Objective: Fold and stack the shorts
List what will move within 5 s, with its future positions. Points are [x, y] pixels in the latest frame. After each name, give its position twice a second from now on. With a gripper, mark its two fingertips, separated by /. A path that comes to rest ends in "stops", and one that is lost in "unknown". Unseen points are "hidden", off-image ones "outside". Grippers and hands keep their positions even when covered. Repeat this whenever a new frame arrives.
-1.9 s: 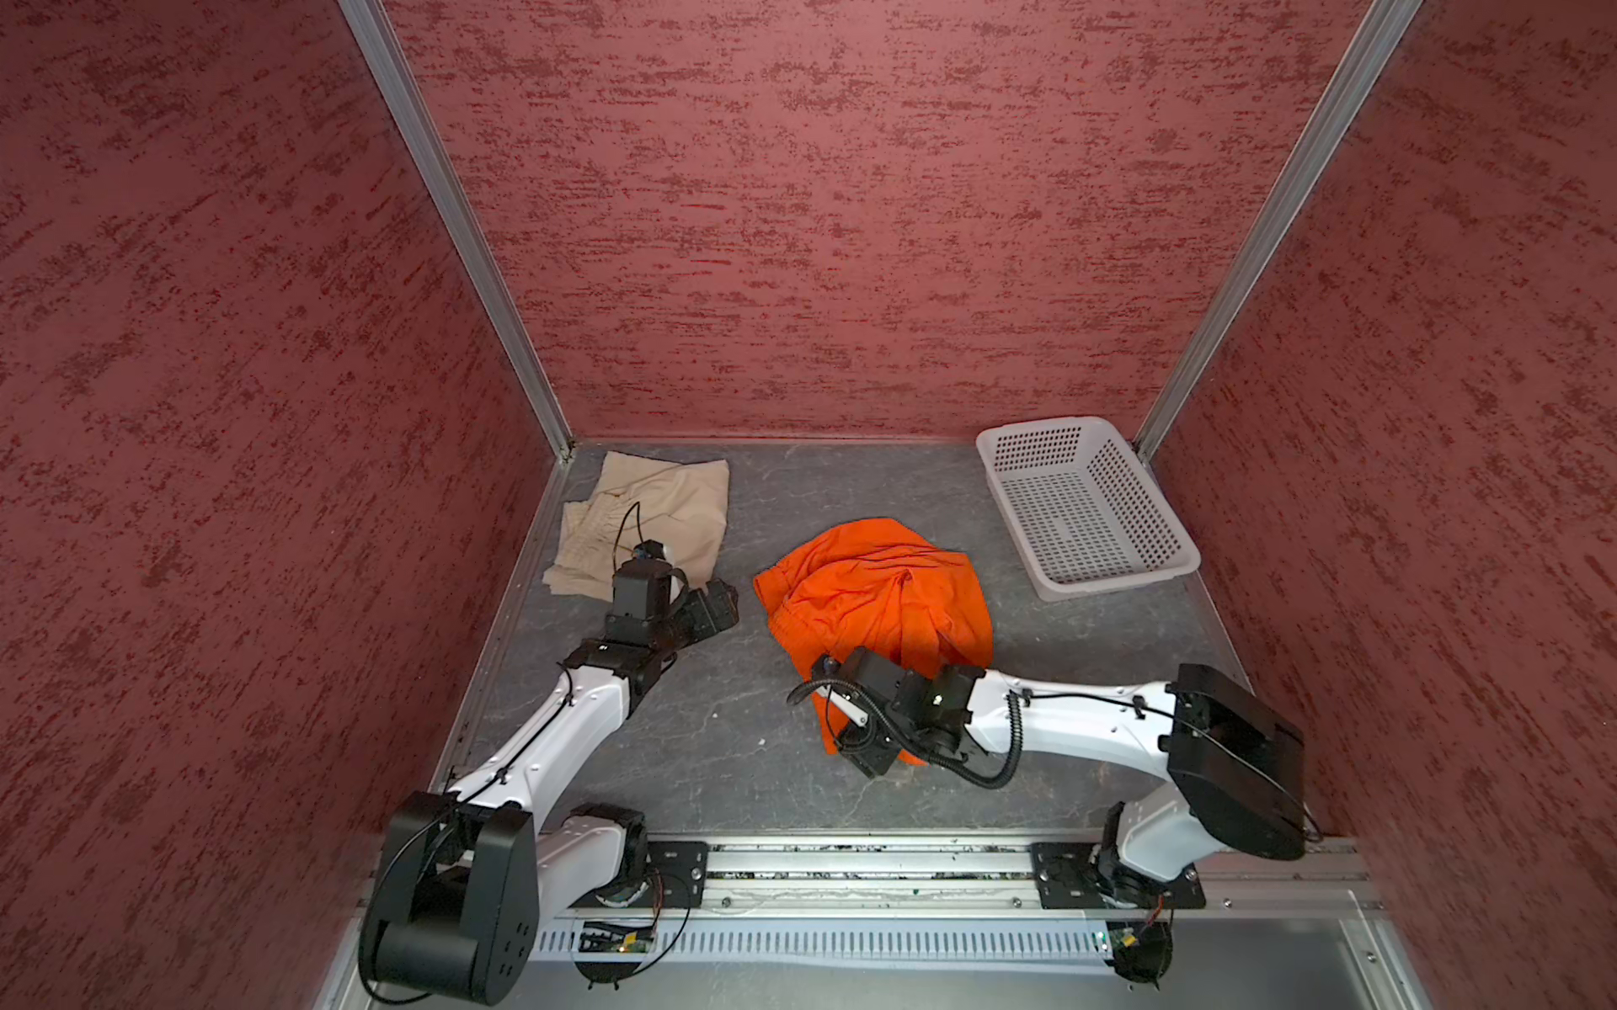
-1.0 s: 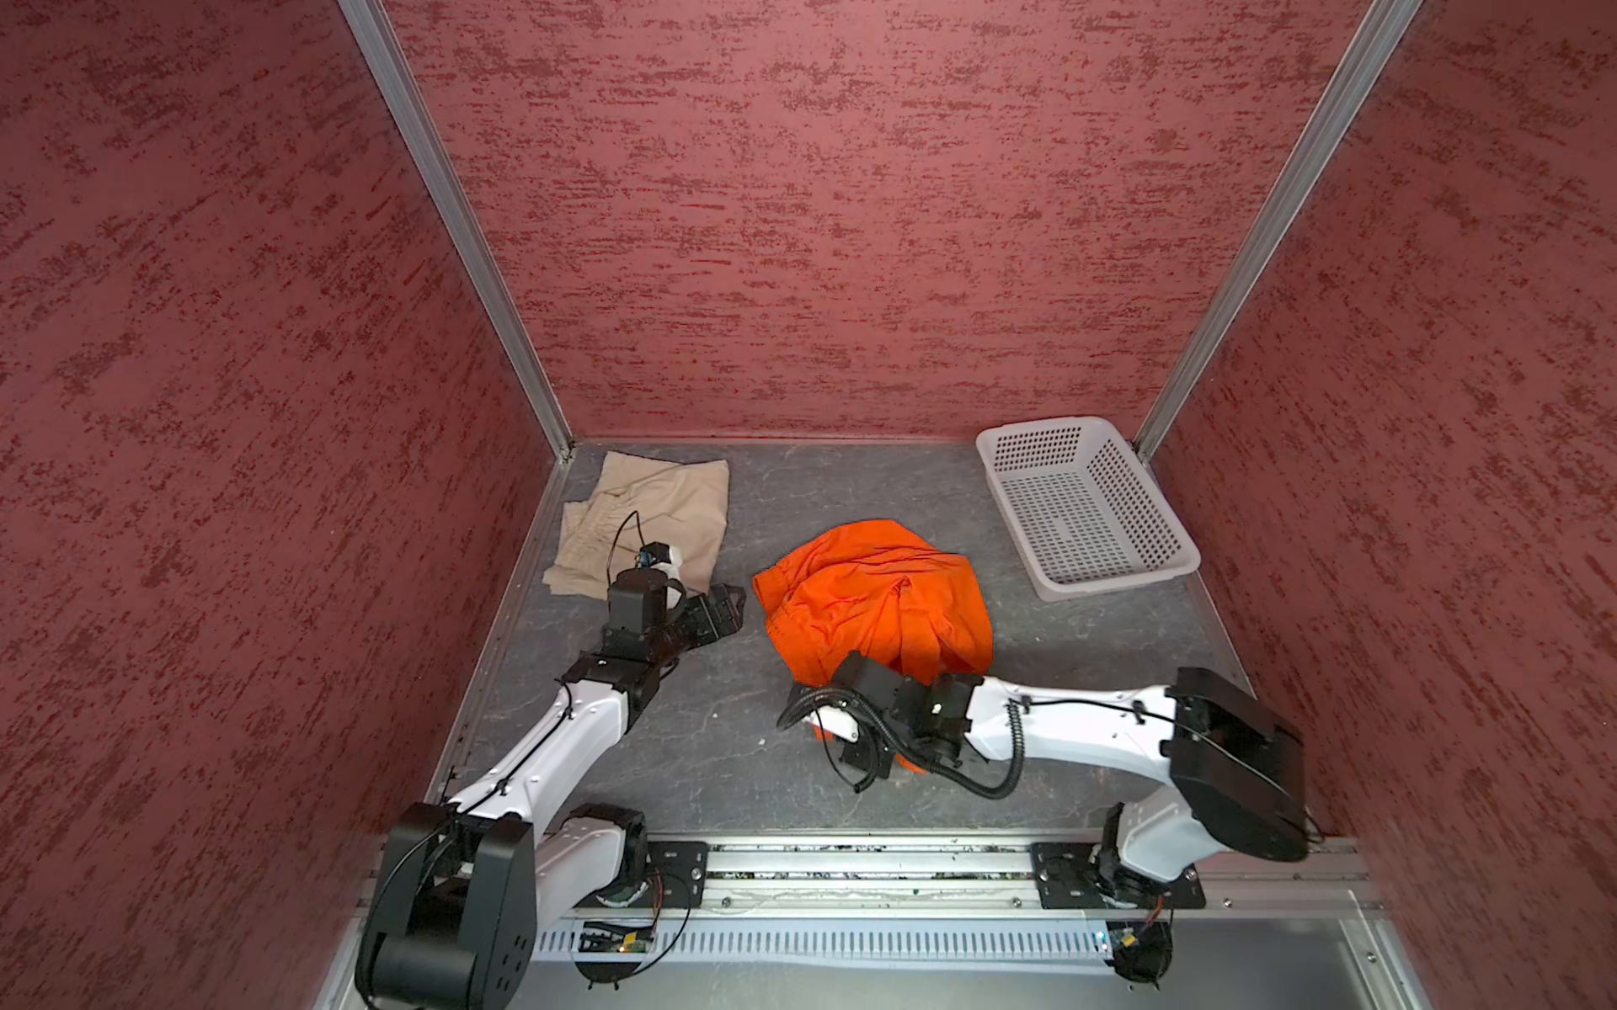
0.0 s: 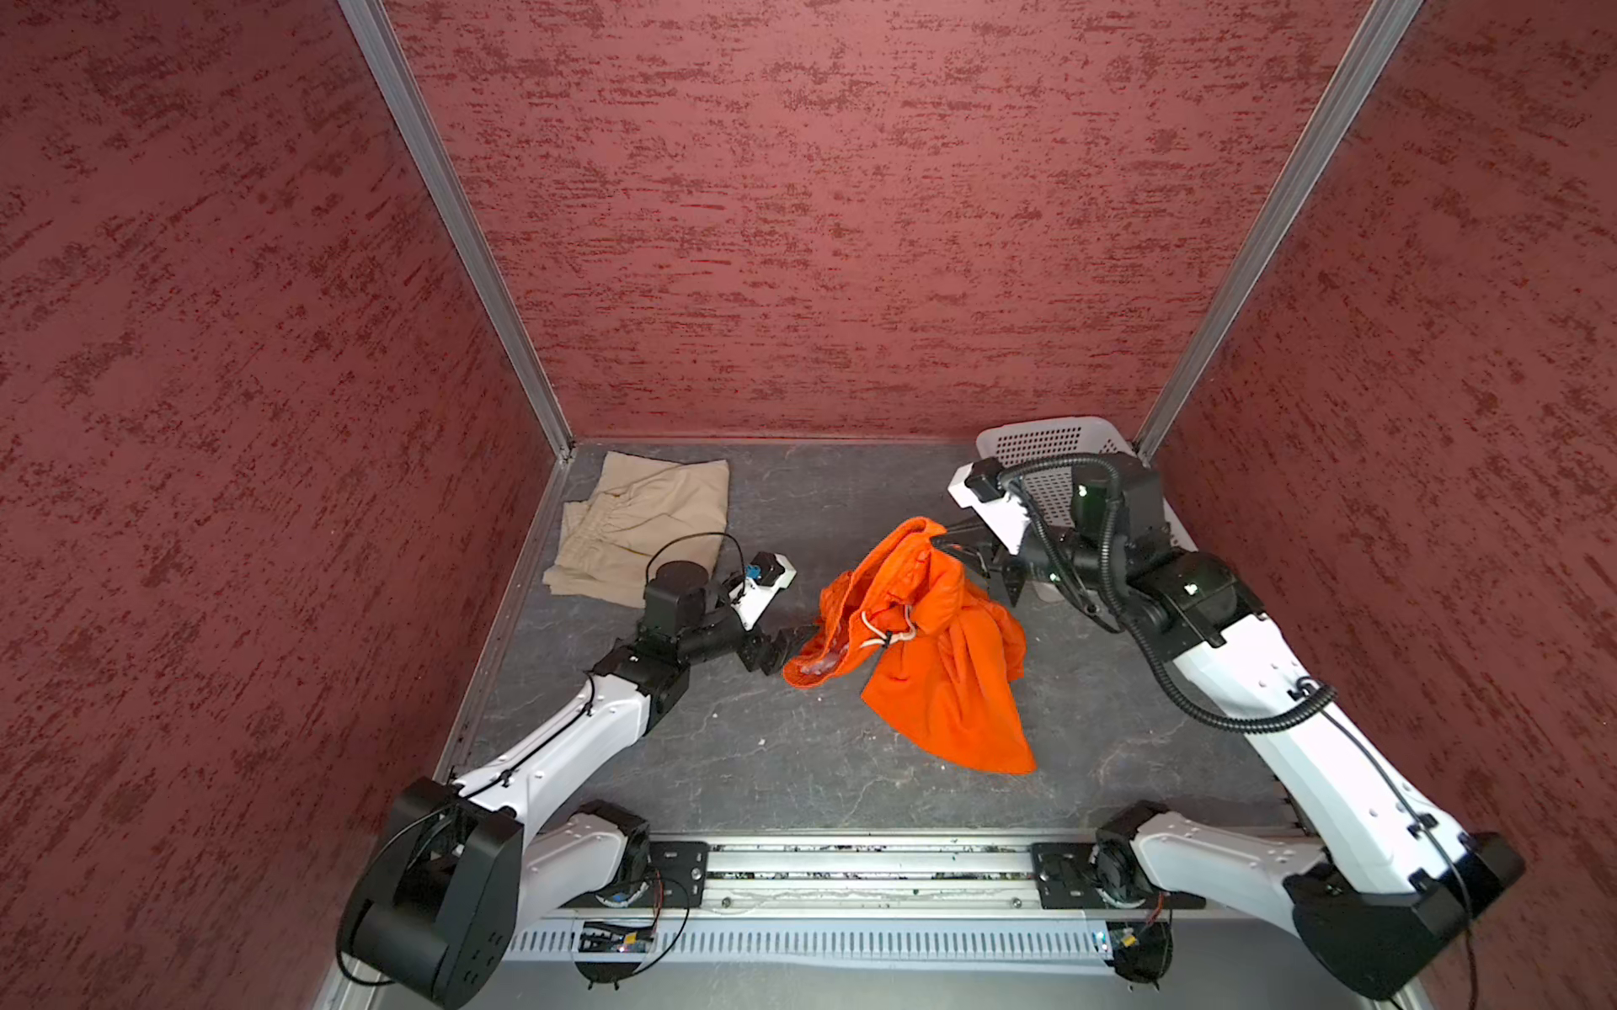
orange shorts: [930, 644] [935, 614] [935, 611] [933, 594] [854, 557] [827, 580] [808, 563] [805, 530] [802, 570] [807, 610] [840, 628]
robot's left gripper: [787, 588]/[817, 629] [801, 610]/[820, 664] [812, 642]/[830, 696] [812, 632]/[818, 645] [680, 483]/[685, 486] [618, 500]/[625, 504] [646, 454]/[651, 457] [575, 491]/[583, 495] [658, 390]/[663, 393] [796, 417]/[799, 420] [887, 441]/[889, 445]
robot's right gripper: [933, 540]/[935, 537] [935, 488]/[937, 485] [934, 489]/[935, 486] [933, 484]/[935, 481] [992, 432]/[995, 429] [988, 464]/[990, 461] [953, 407]/[955, 405] [981, 423]/[982, 420] [942, 414]/[944, 413] [967, 520]/[969, 521] [991, 611]/[993, 612]

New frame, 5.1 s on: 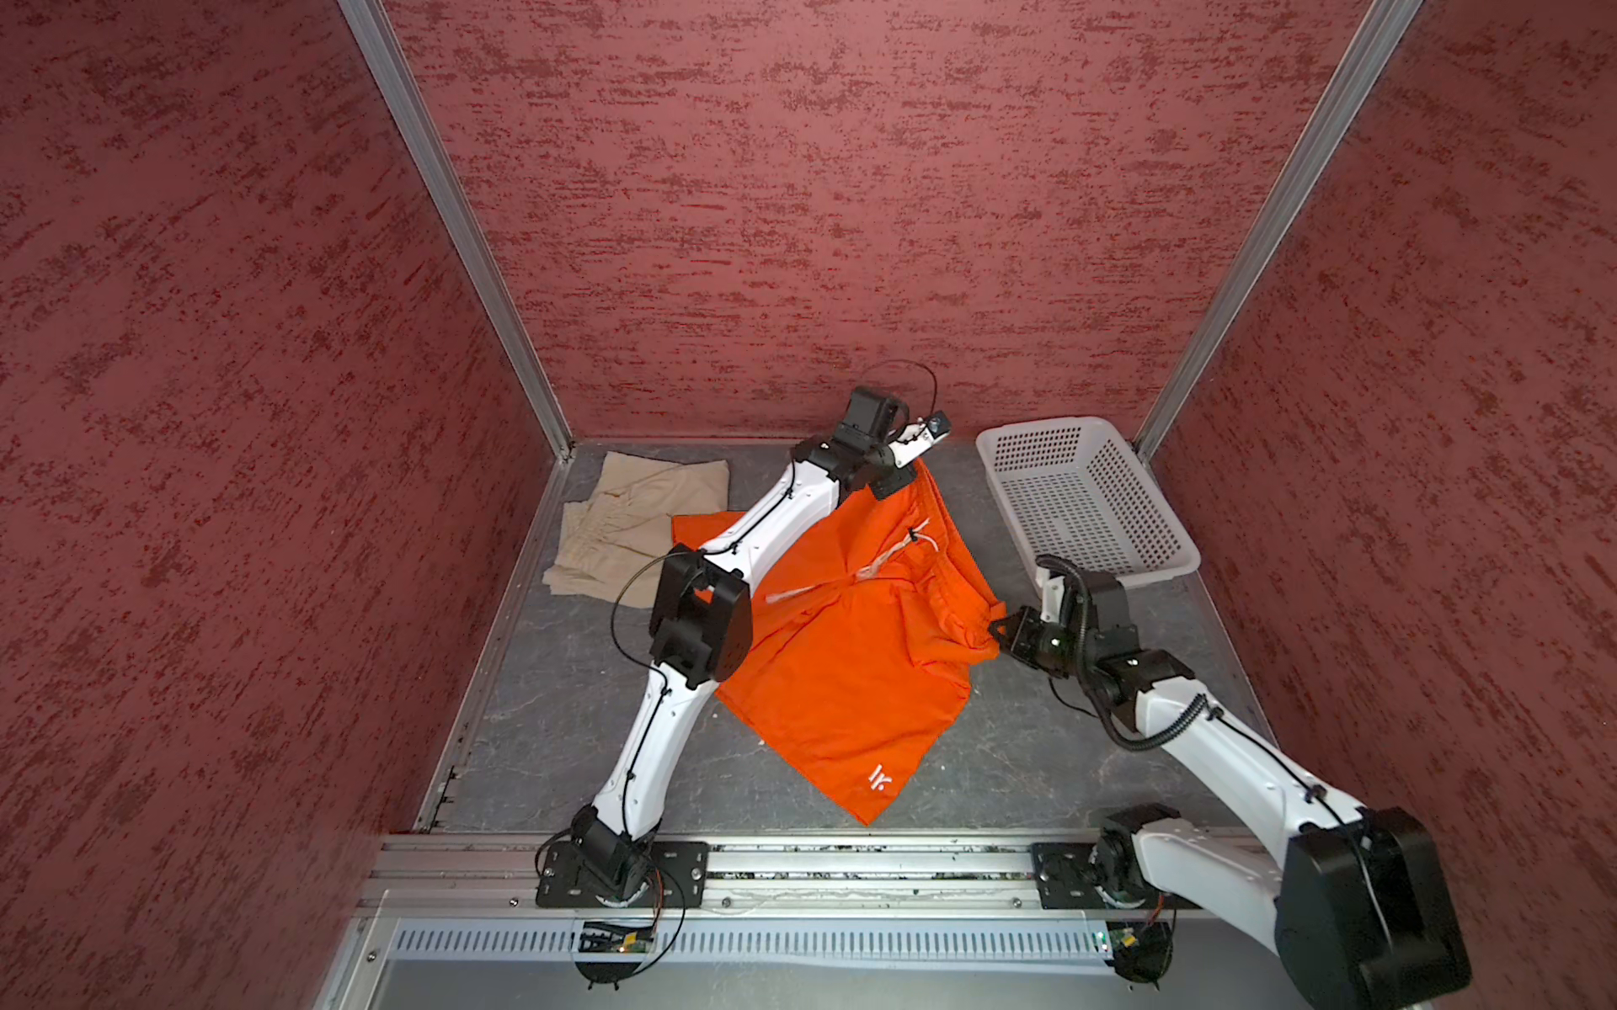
robot's left gripper: [904, 456]/[906, 459] [967, 479]/[982, 510] [895, 513]/[920, 536] [835, 700]/[848, 703] [795, 688]/[806, 689] [750, 661]/[770, 659] [735, 745]/[753, 734] [708, 730]/[720, 715] [691, 685]/[707, 666] [679, 655]/[694, 638] [693, 643]/[708, 626]
robot's right gripper: [989, 628]/[991, 629] [1015, 636]/[1037, 650] [975, 618]/[998, 623] [966, 648]/[980, 651] [987, 669]/[1002, 672] [982, 670]/[1006, 676] [973, 696]/[991, 699] [962, 729]/[984, 734] [918, 648]/[939, 650] [943, 688]/[960, 690] [961, 641]/[989, 647]

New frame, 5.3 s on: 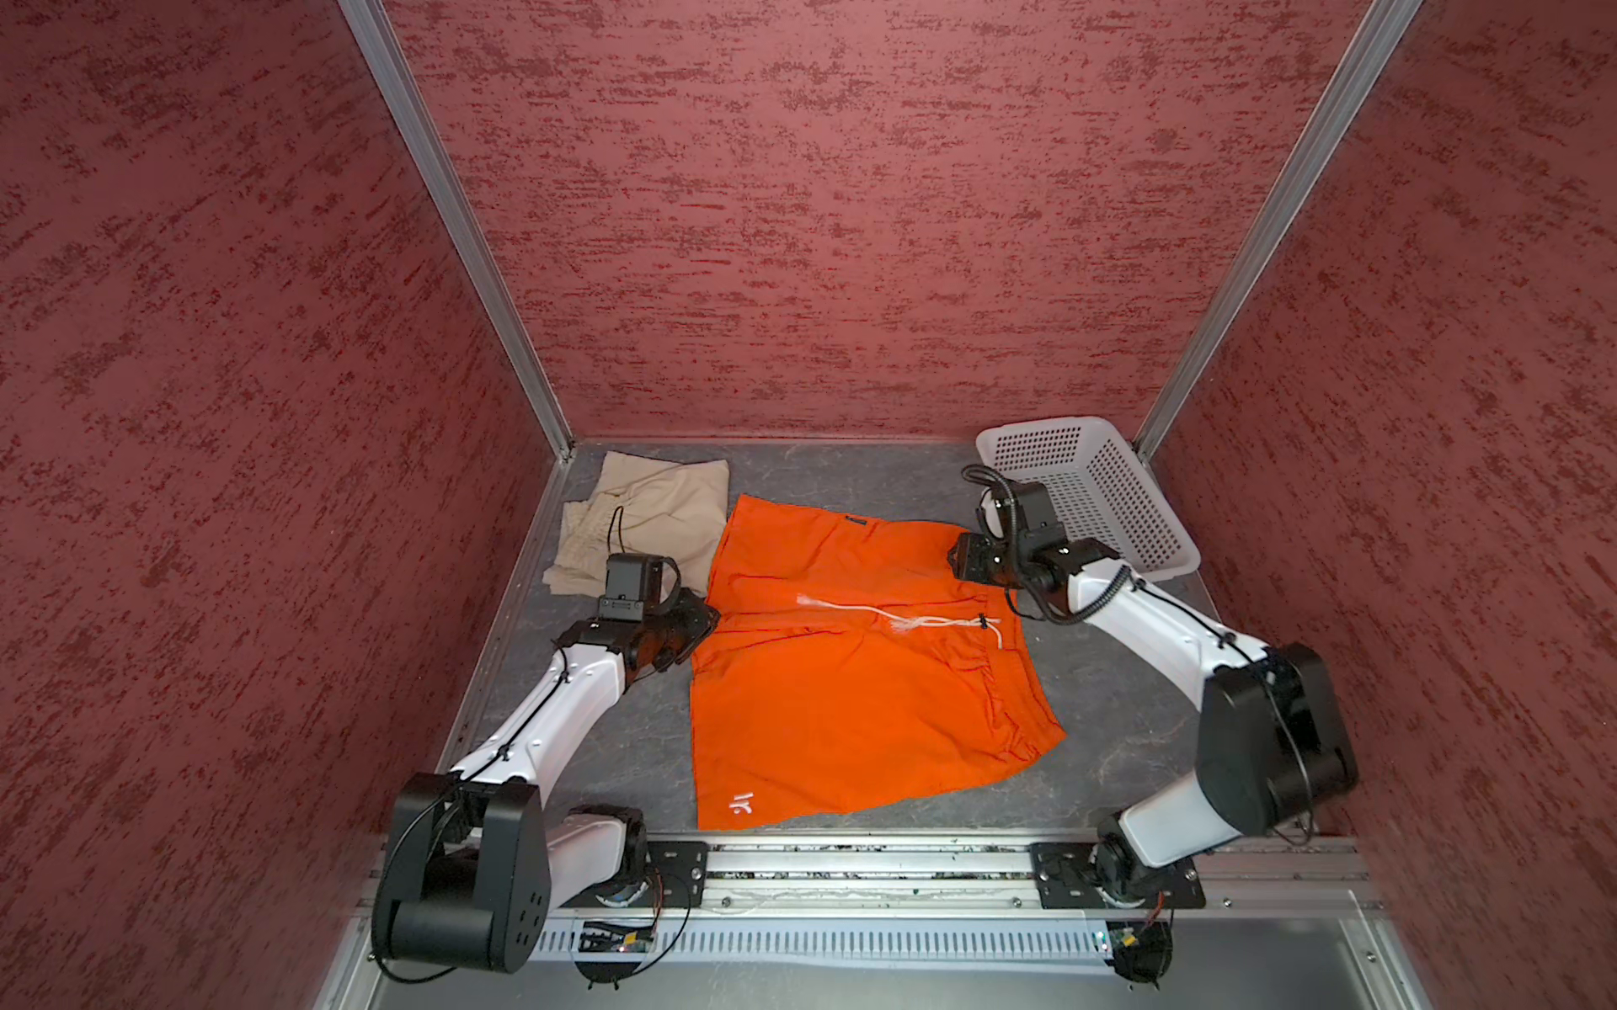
robot's left gripper: [703, 631]/[719, 615] [705, 632]/[721, 616] [710, 637]/[726, 622] [714, 645]/[728, 632] [725, 620]/[739, 608] [723, 566]/[743, 550] [711, 568]/[729, 553] [689, 563]/[706, 548] [766, 530]/[780, 521] [756, 548]/[765, 541] [734, 521]/[743, 513]
robot's right gripper: [952, 555]/[981, 560] [959, 504]/[985, 510] [972, 496]/[994, 501] [920, 594]/[933, 595] [960, 605]/[976, 609] [931, 566]/[954, 568] [904, 608]/[925, 609] [887, 583]/[909, 583] [928, 543]/[951, 546] [917, 557]/[938, 559] [893, 520]/[913, 523]

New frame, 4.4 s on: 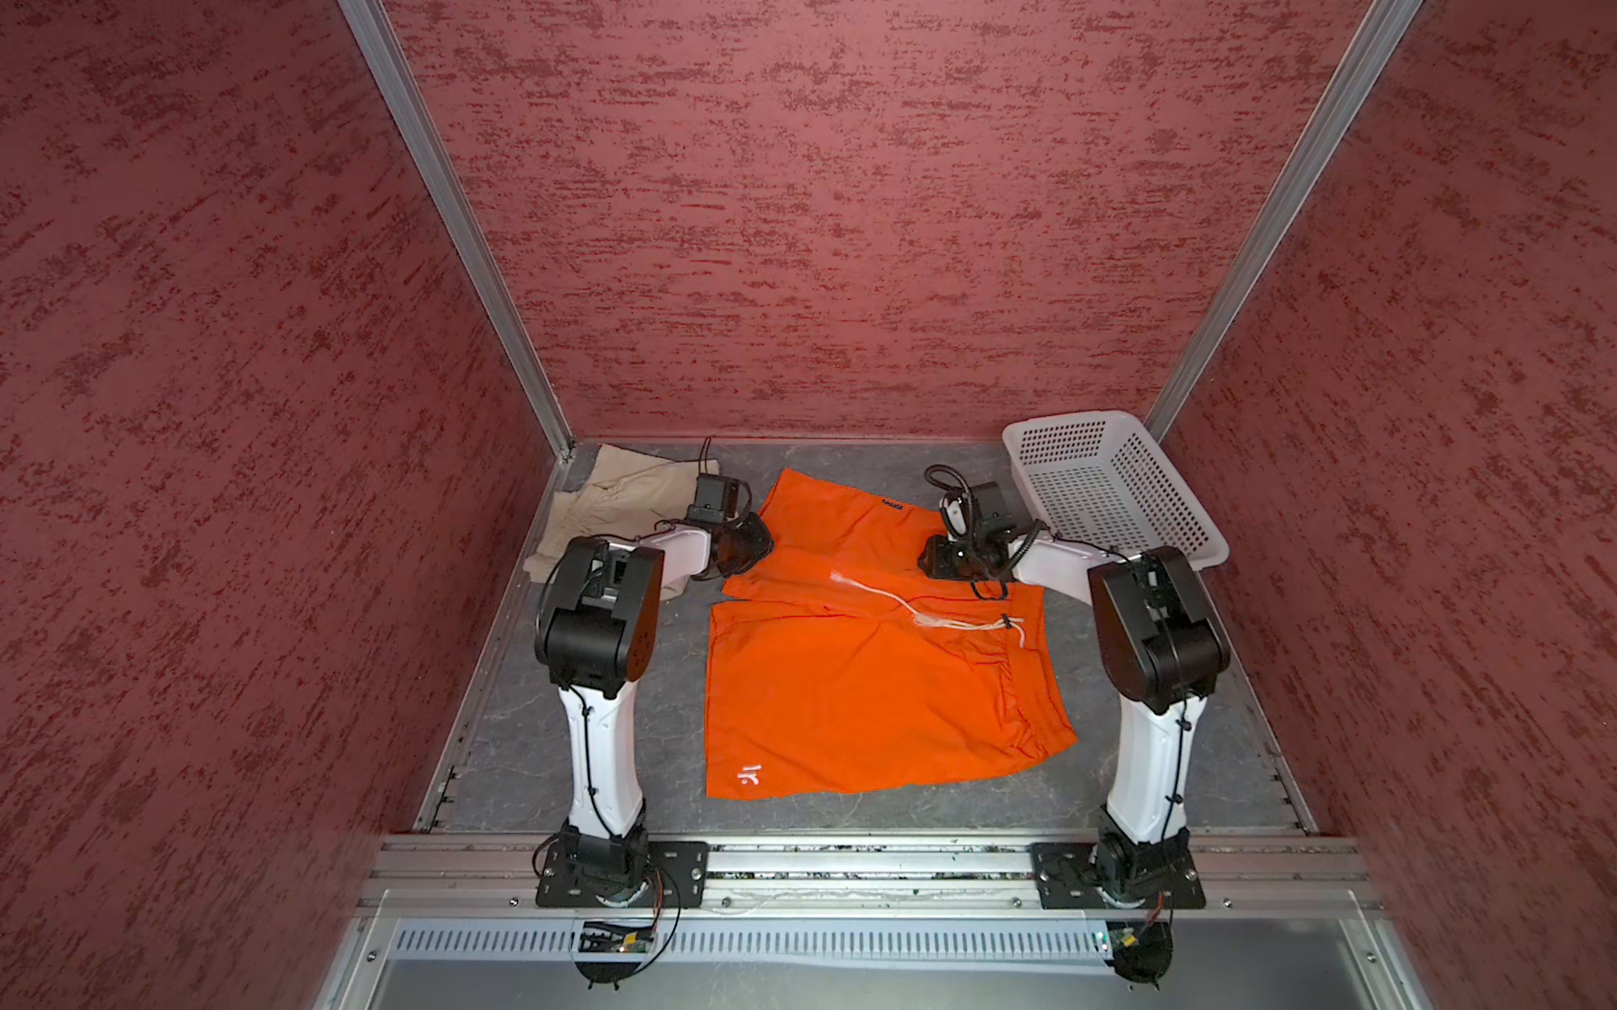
orange shorts: [879, 649] [871, 639] [862, 629] [854, 619] stops
robot's left gripper: [761, 551]/[771, 544] [736, 524]/[745, 517] [736, 484]/[754, 473] [729, 619]/[751, 607] [721, 657]/[742, 643] [693, 724]/[712, 698] [678, 786]/[694, 753] [691, 772]/[698, 756] [682, 760]/[682, 759] stops
robot's right gripper: [921, 561]/[942, 564] [896, 527]/[916, 530] [921, 482]/[942, 485] [997, 622]/[1019, 634] [1018, 586]/[1045, 586] [1011, 617]/[1036, 593] [1007, 630]/[1027, 604] [1004, 629]/[1022, 603] [1006, 686]/[1008, 649] [1029, 744]/[1013, 709] [1026, 725]/[1010, 690]

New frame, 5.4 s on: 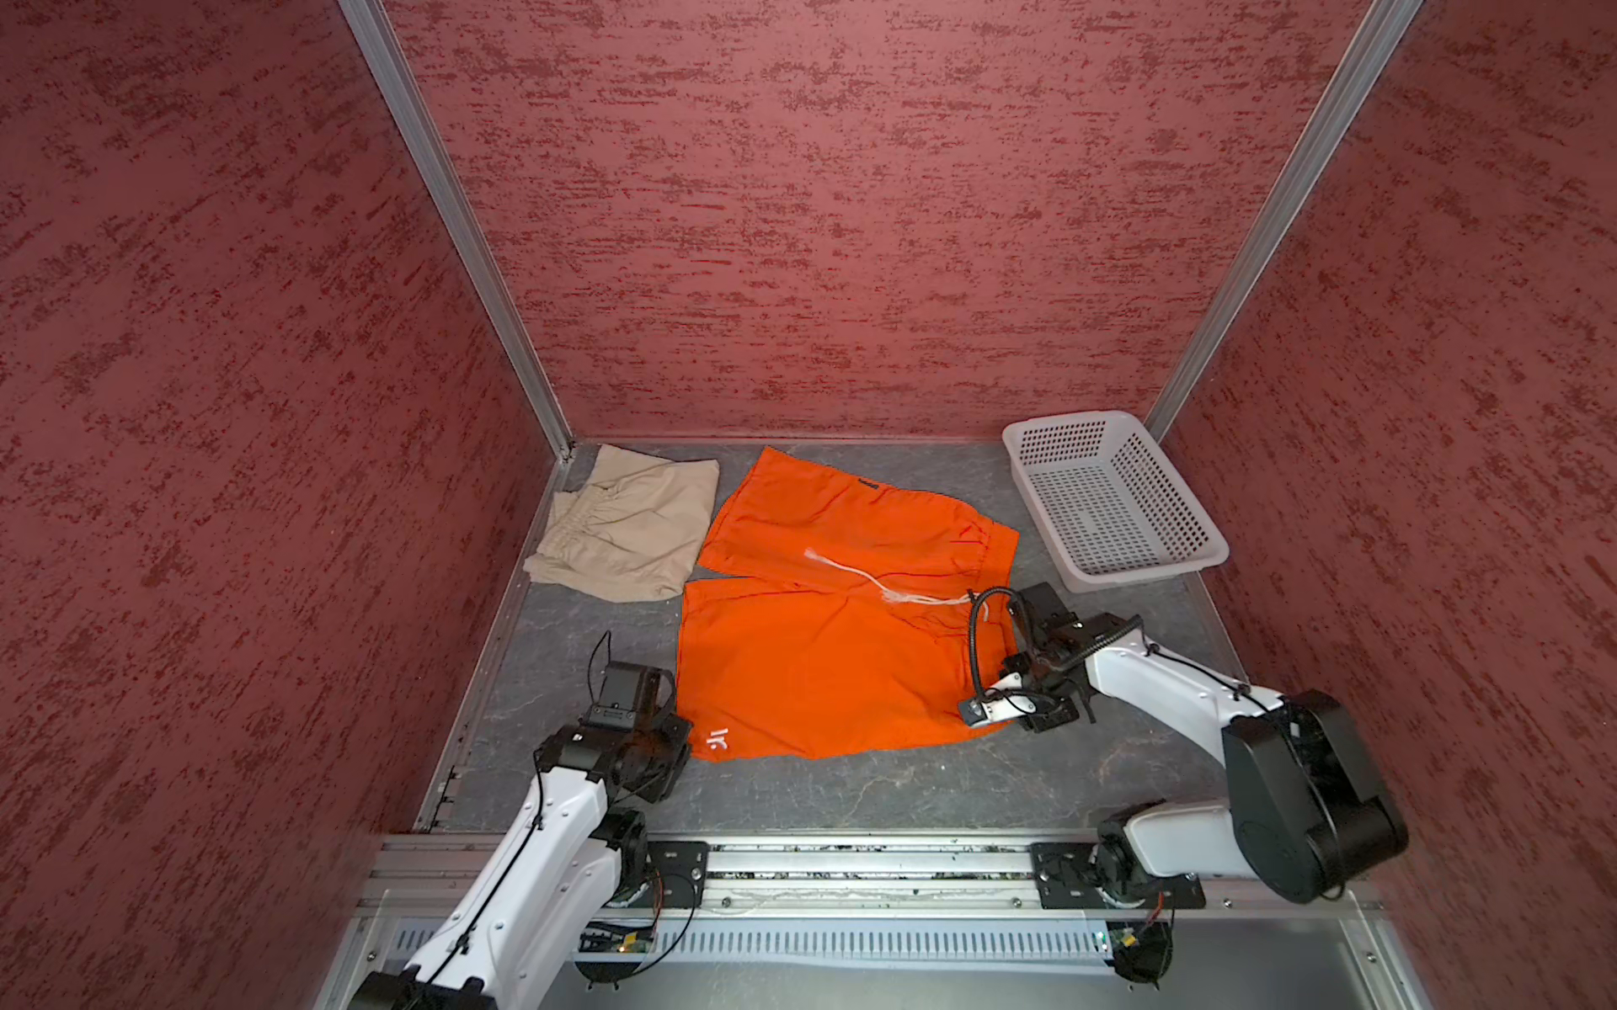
orange shorts: [844, 614] [846, 611] [843, 601] [841, 592] [836, 583] [828, 575] [821, 569] [823, 575] [831, 580] stops
robot's left gripper: [688, 755]/[689, 753] [673, 736]/[674, 735] [651, 680]/[652, 678] [631, 600]/[632, 599] [632, 513]/[633, 512] [642, 464]/[643, 463] [661, 420]/[662, 420] [671, 418]/[672, 418] [696, 405]/[697, 404] [700, 397]/[701, 397] [718, 404]/[719, 403]
robot's right gripper: [1022, 723]/[1010, 698] [1020, 719]/[1019, 717] [1008, 729]/[1007, 727] [983, 722]/[982, 720] [960, 707]/[960, 705] [962, 685]/[962, 683] [958, 679]/[958, 678] [943, 667]/[943, 666] [939, 686]/[939, 686] stops

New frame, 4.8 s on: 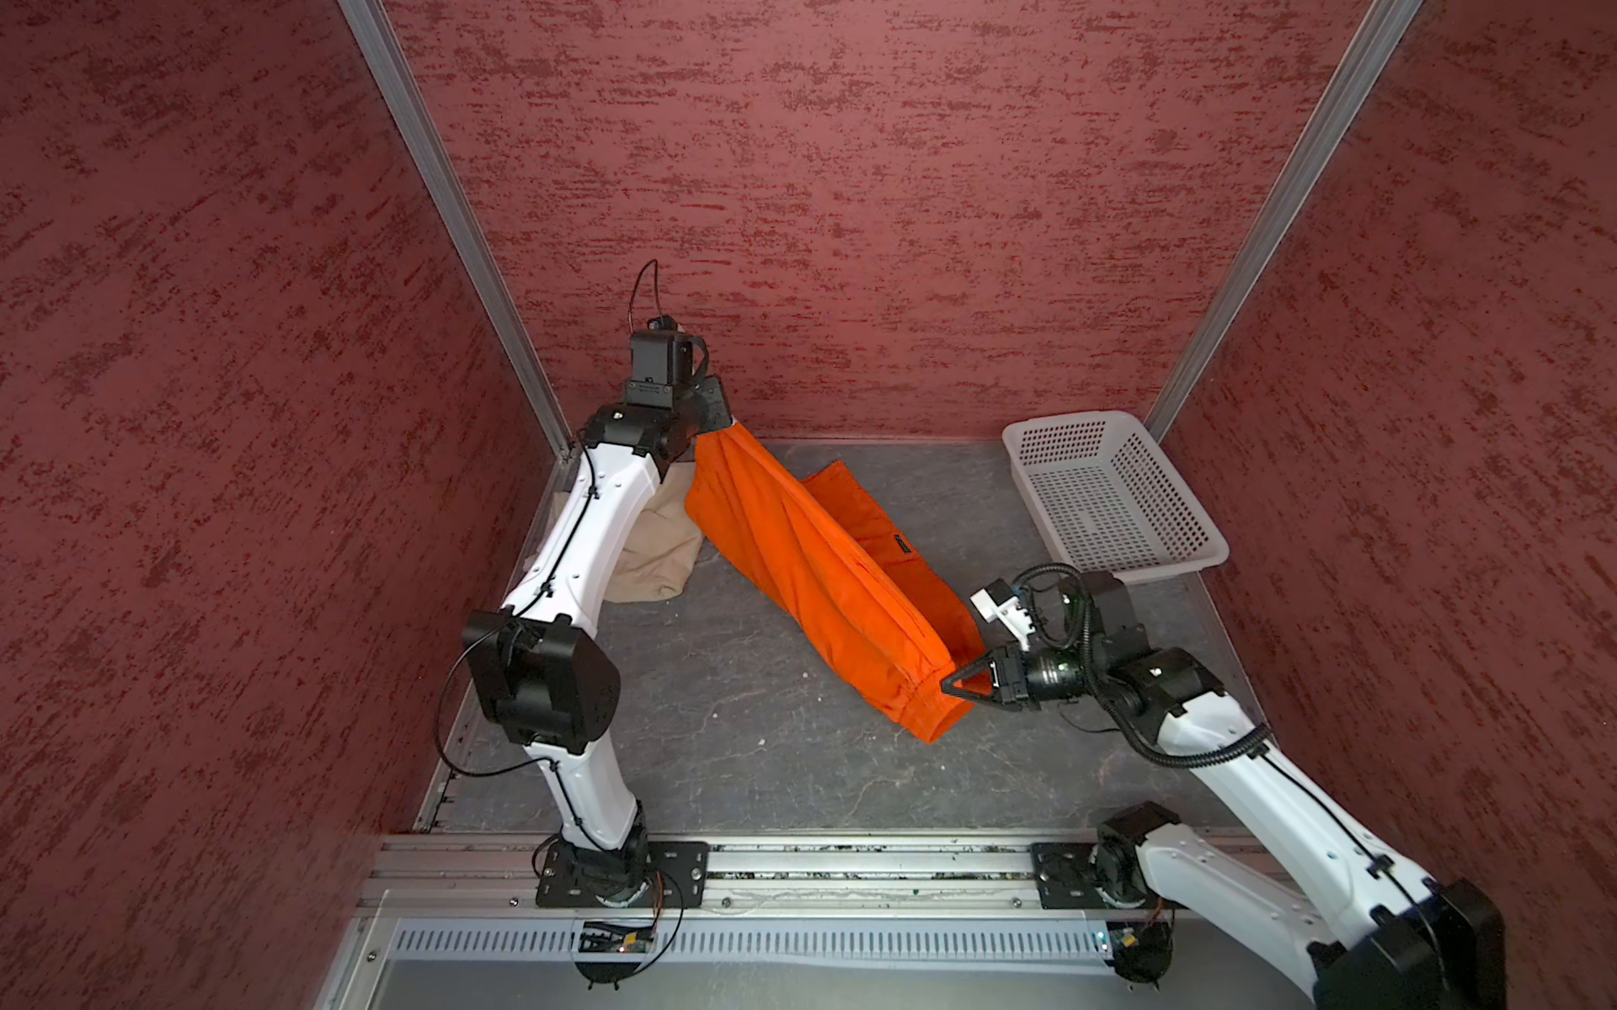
orange shorts: [834, 578] [839, 580] [847, 582] [859, 588] [870, 591] [874, 591] [876, 591] [885, 591] [879, 615] [863, 621] [867, 623]
robot's left gripper: [704, 398]/[706, 398] [740, 403]/[741, 403] [771, 399]/[772, 399] [802, 412]/[803, 412] [831, 426]/[835, 426] [813, 429]/[843, 431] [789, 504]/[796, 502] [765, 552]/[768, 551] [768, 601]/[778, 596] [793, 551]/[797, 550] [770, 548]/[773, 546]
robot's right gripper: [941, 689]/[942, 689] [944, 688]/[944, 689] [963, 680]/[964, 681] [977, 681]/[978, 682] [986, 684]/[987, 686] [1026, 604]/[1041, 618] [929, 653]/[930, 653] [980, 672]/[982, 673] [983, 638]/[994, 643] [902, 656]/[907, 658] [927, 701]/[934, 704]

